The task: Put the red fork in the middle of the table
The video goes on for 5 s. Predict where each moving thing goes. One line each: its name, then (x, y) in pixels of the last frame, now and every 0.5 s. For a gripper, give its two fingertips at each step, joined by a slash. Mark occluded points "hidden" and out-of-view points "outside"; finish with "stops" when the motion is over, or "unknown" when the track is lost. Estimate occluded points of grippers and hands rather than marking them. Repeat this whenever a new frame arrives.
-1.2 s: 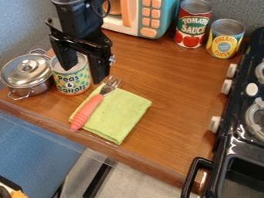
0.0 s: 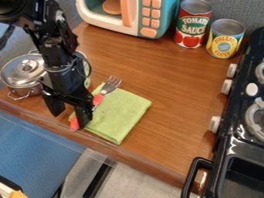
red-handled fork: (95, 103) (95, 103) (95, 103) (95, 103) (95, 103) (94, 103) (98, 93) (110, 67) (141, 68) (160, 69) (161, 69)
green cloth: (111, 113) (111, 113) (111, 113) (111, 113) (111, 113) (111, 113) (108, 115) (100, 117) stops
black robot gripper: (57, 114)/(84, 126) (63, 108)/(89, 120) (68, 102)/(95, 115) (72, 99)/(99, 113) (73, 107)/(95, 119) (77, 111)/(92, 119) (81, 100)/(96, 108) (92, 74)/(109, 81) (126, 77)/(141, 82) (144, 79)/(161, 85) (143, 76)/(168, 85)

